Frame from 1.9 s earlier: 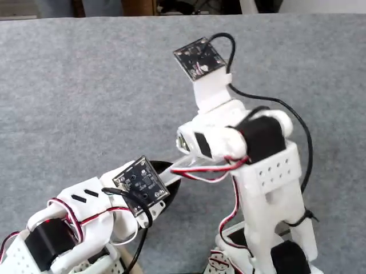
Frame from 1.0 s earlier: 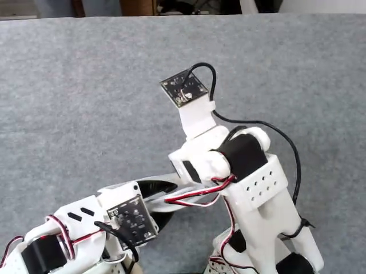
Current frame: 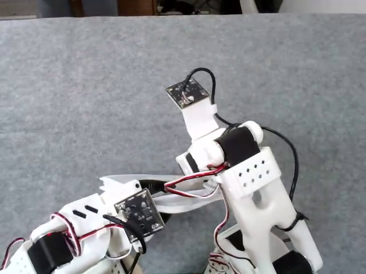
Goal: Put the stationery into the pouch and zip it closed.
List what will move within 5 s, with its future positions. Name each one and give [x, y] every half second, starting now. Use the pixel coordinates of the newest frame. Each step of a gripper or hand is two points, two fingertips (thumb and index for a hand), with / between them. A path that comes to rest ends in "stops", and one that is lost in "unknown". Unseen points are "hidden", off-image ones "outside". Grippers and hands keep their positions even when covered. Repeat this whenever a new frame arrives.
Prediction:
translucent white zipper pouch: [158, 192] [158, 188] [167, 172] [168, 168] [165, 153] [162, 135] [156, 121] [143, 128] [126, 135] [130, 131] [140, 124]
left gripper: [174, 185]/[173, 204] [172, 180]/[171, 200] [162, 169]/[167, 181] [157, 168]/[164, 178] [154, 153]/[161, 163] [152, 134]/[157, 144] [149, 120]/[153, 131] [145, 127]/[145, 141] [137, 138]/[135, 152] [134, 132]/[136, 148] [141, 126]/[142, 143]
right gripper: [193, 180]/[198, 178] [209, 168]/[216, 166] [231, 145]/[236, 141] [244, 144]/[249, 138] [235, 143]/[249, 134] [222, 142]/[246, 129] [212, 141]/[243, 125] [212, 143]/[243, 126] [212, 144]/[243, 128] [211, 146]/[241, 129] [206, 156]/[237, 132]
human hand: outside [20, 151]/[39, 195] [102, 158]/[90, 187] outside outside outside outside outside outside outside outside

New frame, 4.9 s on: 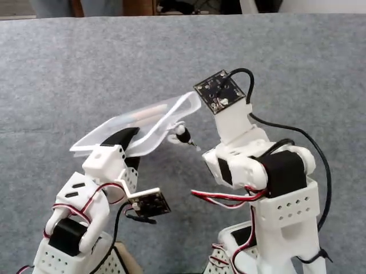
translucent white zipper pouch: [137, 126] [151, 116] [148, 128] [146, 144] [144, 145] [140, 150] [145, 156] [156, 162] [160, 161] [160, 163] [159, 172]
left gripper: [139, 128]/[140, 144] [151, 119]/[151, 137] [149, 131]/[148, 148] [154, 142]/[151, 159] [151, 144]/[149, 160] [143, 150]/[145, 165] [148, 153]/[152, 167] [162, 155]/[166, 169] [164, 154]/[168, 166] [160, 156]/[164, 167] [160, 164]/[163, 176]
right gripper: [209, 151]/[238, 131] [193, 174]/[229, 132] [190, 166]/[228, 124] [192, 147]/[217, 120] [196, 142]/[206, 134] [207, 137]/[215, 131] [215, 138]/[221, 133] [221, 142]/[227, 138] [229, 146]/[235, 141] [226, 152]/[237, 139] [207, 162]/[226, 134]

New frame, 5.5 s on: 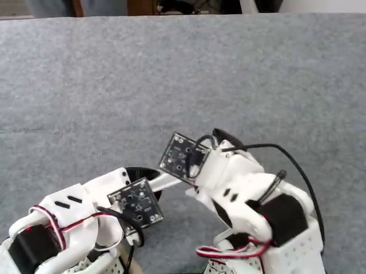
translucent white zipper pouch: [158, 182] [158, 176] [158, 174] [158, 173] [159, 174] [159, 175] [160, 177] [162, 179] [163, 180] [163, 182] [172, 163]
left gripper: [161, 172]/[163, 186] [157, 172]/[159, 186] [156, 172]/[158, 187] [155, 173]/[157, 187] [155, 173]/[157, 188] [155, 174]/[157, 188] [156, 172]/[158, 188] [159, 166]/[162, 187] [163, 167]/[164, 188] [164, 167]/[165, 187] [168, 158]/[173, 172]
right gripper: [188, 173]/[214, 129] [189, 164]/[210, 138] [184, 171]/[214, 118] [180, 176]/[215, 106] [177, 175]/[200, 128] [175, 174]/[185, 150] [174, 174]/[177, 163] [175, 173]/[178, 162] [175, 174]/[178, 163] [174, 174]/[177, 163] [182, 166]/[200, 131]

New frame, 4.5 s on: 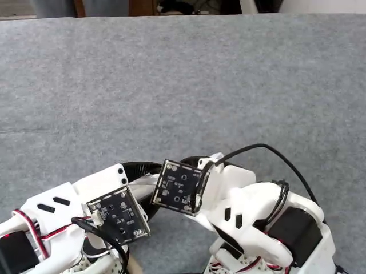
translucent white zipper pouch: [163, 182] [172, 163] [173, 163] [171, 160] [170, 159] [169, 157] [169, 156] [168, 157] [174, 157] [178, 158] [178, 158]
left gripper: [164, 167]/[165, 187] [168, 158]/[173, 172] [169, 159]/[174, 172] [165, 154]/[171, 167] [163, 154]/[170, 166] [162, 153]/[169, 165] [161, 155]/[167, 166] [158, 160]/[163, 169] [151, 160]/[154, 166] [143, 157]/[151, 165] [131, 148]/[155, 167]
right gripper: [174, 174]/[177, 163] [182, 166]/[200, 131] [196, 167]/[230, 119] [213, 173]/[251, 136] [200, 168]/[222, 143] [198, 156]/[209, 142] [204, 147]/[212, 136] [211, 140]/[217, 131] [216, 141]/[222, 134] [222, 144]/[228, 137] [231, 148]/[236, 142]

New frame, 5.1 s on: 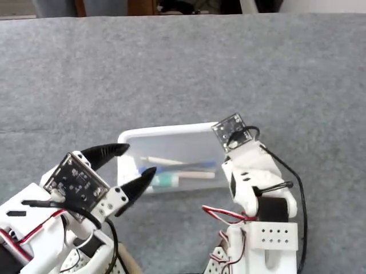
translucent white zipper pouch: [178, 158] [178, 158] [178, 158] [178, 158] [177, 158] [177, 155] [172, 153] [166, 158] [170, 159] [171, 162] [175, 181]
left gripper: [129, 146]/[156, 168] [130, 146]/[155, 167] [130, 146]/[155, 167] [130, 146]/[155, 167] [130, 146]/[155, 167] [130, 146]/[155, 167] [121, 143]/[150, 165] [113, 140]/[146, 165] [123, 141]/[154, 168] [117, 134]/[150, 159] [112, 119]/[146, 141]
right gripper: [232, 148]/[238, 143] [242, 149]/[247, 145] [243, 148]/[249, 145] [242, 143]/[248, 140] [242, 143]/[248, 140] [241, 137]/[247, 134] [226, 128]/[232, 124] [203, 127]/[208, 121] [188, 130]/[192, 123] [182, 136]/[186, 128] [176, 152]/[179, 143]

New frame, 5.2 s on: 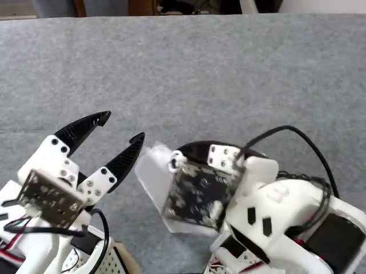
translucent white zipper pouch: [177, 191] [173, 193] [168, 195] [158, 194] [156, 191] [153, 193] [150, 193] [149, 195] [148, 197] [149, 197] [152, 198]
left gripper: [110, 112]/[144, 133] [114, 130]/[141, 155] [114, 144]/[135, 172] [104, 142]/[120, 169] [96, 138]/[116, 165] [113, 153]/[124, 184] [125, 152]/[127, 180] [131, 156]/[127, 179] [134, 158]/[128, 175] [138, 160]/[131, 174] [141, 160]/[136, 172]
right gripper: [173, 160]/[176, 150] [171, 163]/[174, 154] [168, 168]/[171, 158] [165, 175]/[167, 165] [166, 175]/[169, 166] [163, 180]/[165, 171] [156, 191]/[158, 182] [154, 204]/[155, 194] [155, 211]/[154, 201] stops

